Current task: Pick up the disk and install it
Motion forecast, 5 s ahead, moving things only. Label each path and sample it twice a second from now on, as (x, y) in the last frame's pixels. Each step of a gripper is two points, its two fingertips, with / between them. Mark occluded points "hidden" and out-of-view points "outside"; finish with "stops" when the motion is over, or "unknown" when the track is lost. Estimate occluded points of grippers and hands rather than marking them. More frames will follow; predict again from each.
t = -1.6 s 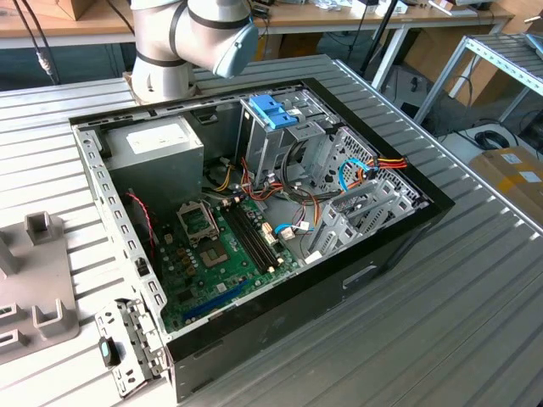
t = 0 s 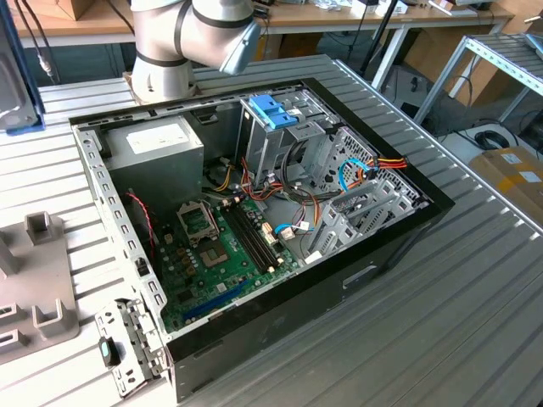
hard disk in blue caddy: (0, 47) (6, 61) (13, 74) (19, 88) (26, 102) (31, 108) (33, 110) (37, 110) (43, 110) (53, 108) (63, 107)
gripper: outside outside outside outside outside outside outside outside outside outside/(1, 107) (12, 79)/(14, 105)

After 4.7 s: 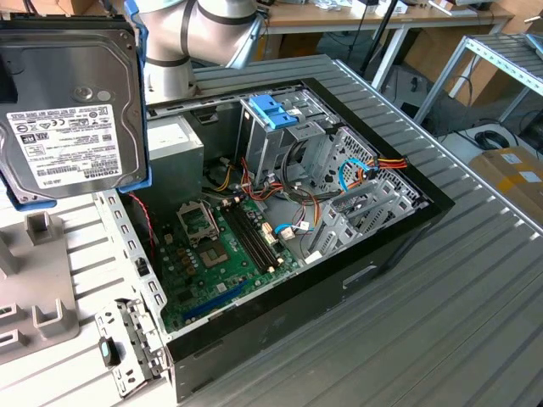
hard disk in blue caddy: (58, 108) (67, 107) (77, 106) (86, 105) (95, 104) (104, 103) (113, 102) (120, 101) (127, 100) (132, 99) (137, 99)
gripper: (5, 80)/(7, 106) (17, 79)/(20, 104) (30, 77)/(33, 103) (41, 77)/(45, 101) (50, 76)/(55, 100) (59, 75)/(64, 99) (68, 75)/(74, 98) (76, 74)/(82, 98) (82, 74)/(89, 97) (89, 74)/(95, 97) (95, 73)/(102, 96)

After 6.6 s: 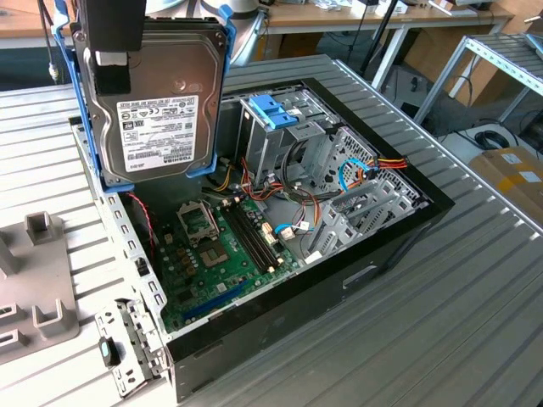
hard disk in blue caddy: (154, 98) (158, 97) (163, 97) (168, 96) (173, 96) (177, 96) (182, 95) (187, 95) (191, 94) (195, 94) (199, 94)
gripper: (112, 73)/(119, 95) (116, 73)/(124, 95) (121, 73)/(129, 94) (127, 72)/(136, 94) (134, 72)/(142, 94) (139, 72)/(147, 93) (143, 72)/(152, 93) (149, 72)/(158, 93) (153, 72)/(162, 93) (158, 72)/(167, 92) (162, 72)/(171, 92)

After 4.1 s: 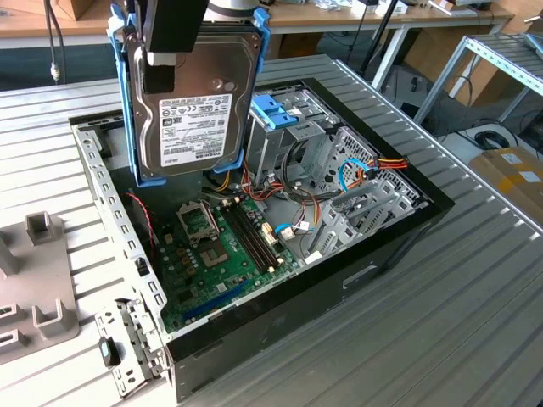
hard disk in blue caddy: (192, 94) (196, 94) (200, 94) (204, 94) (207, 94) (211, 93) (215, 93) (218, 93) (222, 93) (227, 93) (230, 93)
gripper: (154, 72)/(163, 93) (159, 72)/(168, 92) (162, 72)/(172, 92) (167, 72)/(176, 92) (170, 72)/(180, 92) (174, 72)/(184, 92) (178, 72)/(188, 91) (183, 72)/(193, 91) (187, 72)/(197, 91) (190, 72)/(201, 91) (195, 72)/(205, 91)

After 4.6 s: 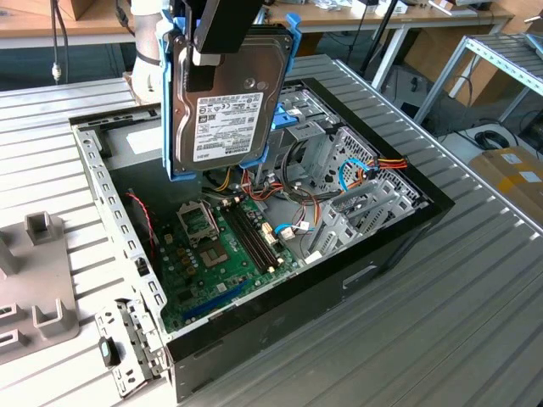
hard disk in blue caddy: (227, 93) (231, 93) (235, 93) (244, 93) (254, 93) (256, 94) (259, 96) (261, 99) (263, 101) stops
gripper: (191, 72)/(202, 91) (196, 72)/(206, 91) (199, 72)/(210, 90) (203, 71)/(214, 90) (221, 71)/(233, 89) (225, 72)/(237, 90) (227, 73)/(238, 91) (229, 76)/(241, 94) (231, 79)/(243, 97) stops

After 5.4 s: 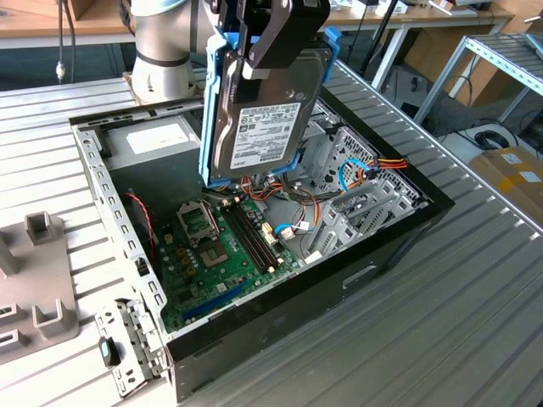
hard disk in blue caddy: (267, 105) (269, 108) (271, 110) (273, 113) (279, 118) (280, 120) (280, 120) (279, 120) (280, 120) stops
gripper: (234, 83)/(247, 102) (236, 85)/(248, 104) (238, 87)/(251, 106) (241, 91)/(254, 110) (246, 95)/(259, 115) (249, 97)/(263, 117) (248, 98)/(264, 117) (248, 98)/(265, 117) (248, 98)/(265, 117) (249, 99)/(266, 118) (253, 99)/(270, 119)

